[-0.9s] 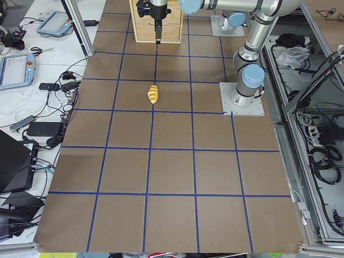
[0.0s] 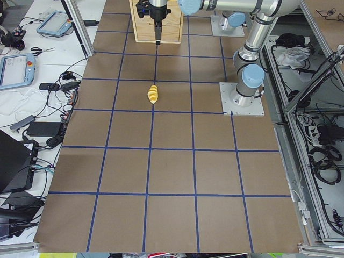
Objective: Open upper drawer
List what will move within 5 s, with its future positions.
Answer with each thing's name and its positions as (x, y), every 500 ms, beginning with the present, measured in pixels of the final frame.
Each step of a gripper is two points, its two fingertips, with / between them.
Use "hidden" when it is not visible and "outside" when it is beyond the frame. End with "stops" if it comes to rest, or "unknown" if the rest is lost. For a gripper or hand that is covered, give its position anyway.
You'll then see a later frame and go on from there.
black robot gripper: (158, 45)/(158, 41) (158, 46)/(158, 43) (156, 40)/(156, 37) (154, 34)/(154, 31) (153, 29)/(154, 26) (155, 26)/(156, 24) (157, 24)/(159, 22) (157, 25)/(158, 23) (156, 27)/(157, 25) (154, 29)/(156, 27) (153, 34)/(154, 32)

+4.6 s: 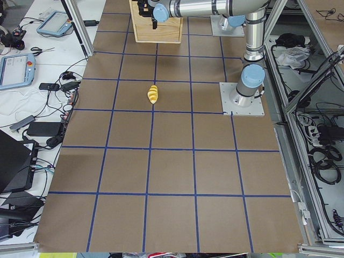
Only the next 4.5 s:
wooden drawer with black handle: (156, 9) (156, 13) (156, 17) (156, 19) (156, 21) stops
black robot gripper: (154, 29)/(155, 27) (153, 35)/(154, 33) (152, 40)/(153, 38) (152, 42)/(153, 40) (152, 43)/(153, 41) (153, 45)/(154, 42) (156, 46)/(157, 43) (160, 46)/(160, 43) (161, 43)/(161, 40) (162, 39)/(162, 36)

